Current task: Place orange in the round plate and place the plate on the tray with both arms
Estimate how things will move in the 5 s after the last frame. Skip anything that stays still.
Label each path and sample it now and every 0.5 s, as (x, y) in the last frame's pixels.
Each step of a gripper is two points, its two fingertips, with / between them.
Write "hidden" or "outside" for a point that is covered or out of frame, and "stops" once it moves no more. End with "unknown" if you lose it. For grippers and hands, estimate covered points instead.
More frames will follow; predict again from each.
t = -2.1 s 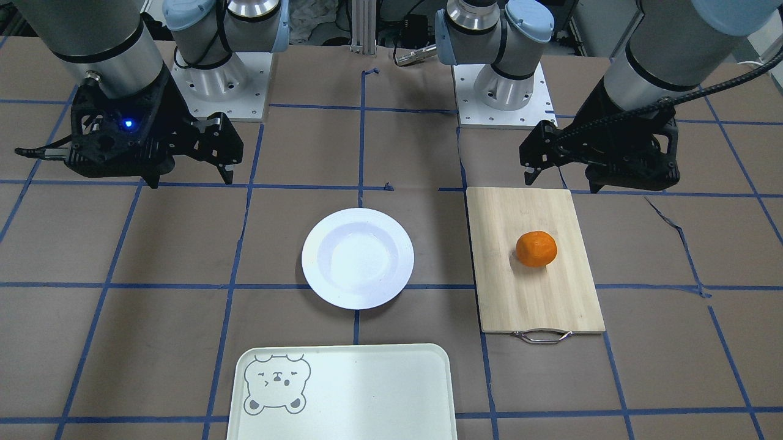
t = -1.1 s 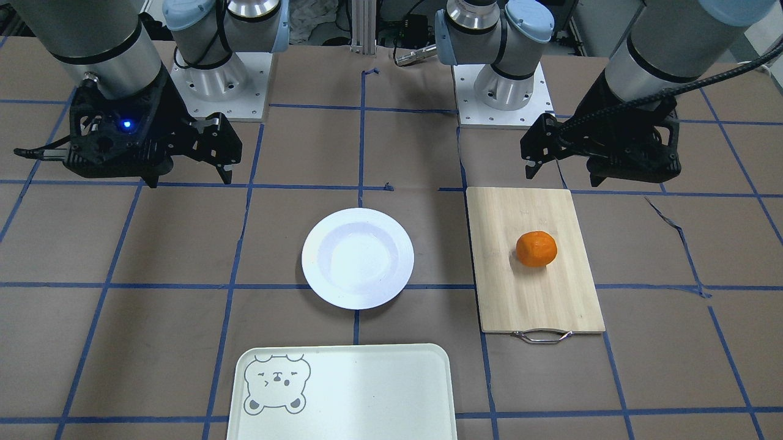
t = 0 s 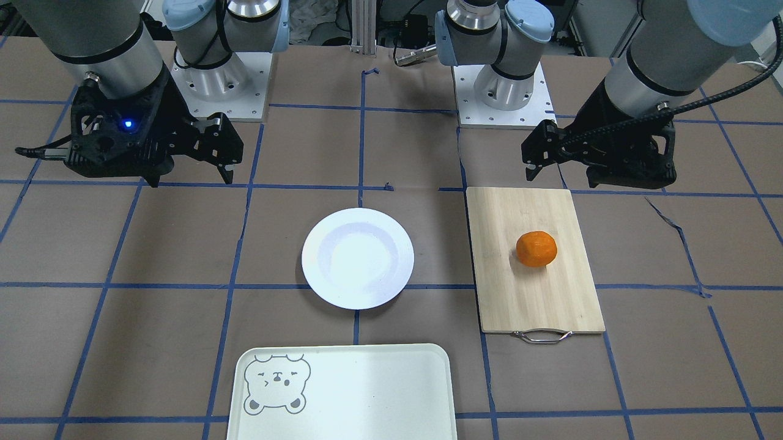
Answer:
orange: (536, 249) (536, 249) (536, 249) (536, 249) (536, 249) (535, 249) (535, 248) (489, 250) (440, 251) (396, 254) (387, 259)
robot's left gripper: (587, 182)/(531, 176) (591, 187)/(536, 183) (588, 202)/(540, 202) (583, 227)/(539, 232) (570, 245)/(529, 253) (559, 247)/(520, 255) (551, 246)/(522, 254) (548, 249)/(520, 260) (473, 252)/(445, 267) (410, 251)/(379, 263) (386, 251)/(355, 262)

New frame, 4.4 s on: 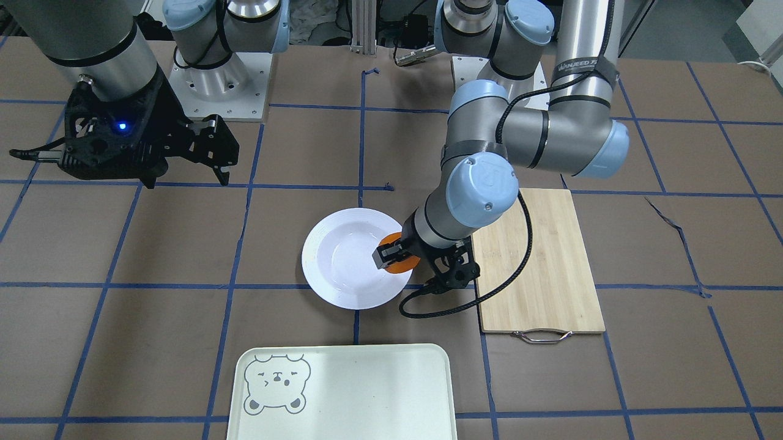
orange: (398, 253) (388, 259) (378, 264) (369, 270) (367, 269) (366, 268) (367, 270) (367, 270) (372, 272) (377, 273) (382, 277)
robot's left gripper: (416, 249)/(386, 262) (388, 253)/(358, 263) (393, 250)/(352, 263) (491, 281)/(443, 293) (595, 283)/(544, 296) (614, 270)/(562, 284) (606, 249)/(553, 261) (579, 202)/(526, 206) (577, 171)/(522, 171) (582, 169)/(527, 167) (586, 170)/(530, 168)
robot's right gripper: (224, 181)/(157, 183) (225, 181)/(157, 184) (236, 187)/(172, 191) (249, 230)/(194, 232) (293, 254)/(251, 257) (312, 263)/(276, 266) (330, 260)/(295, 265) (340, 256)/(306, 260) (342, 254)/(313, 257) (333, 256)/(328, 257) (340, 256)/(338, 256)

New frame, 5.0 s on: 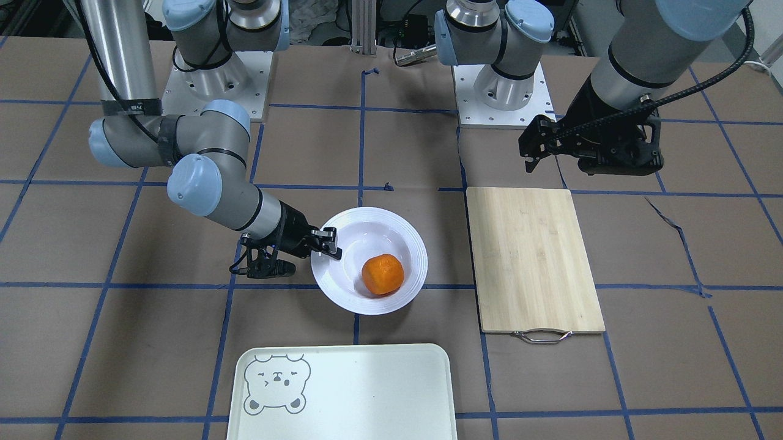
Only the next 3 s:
orange: (383, 275) (370, 328) (356, 382) (346, 423) (343, 425) stops
round white plate: (369, 260) (359, 312) (349, 365) (341, 405) (340, 408) stops
robot's right gripper: (340, 255)/(338, 256) (339, 294)/(336, 294) (331, 381)/(328, 380) (308, 403)/(305, 402) (287, 409)/(259, 403) (247, 318)/(187, 318) (251, 190)/(183, 195)

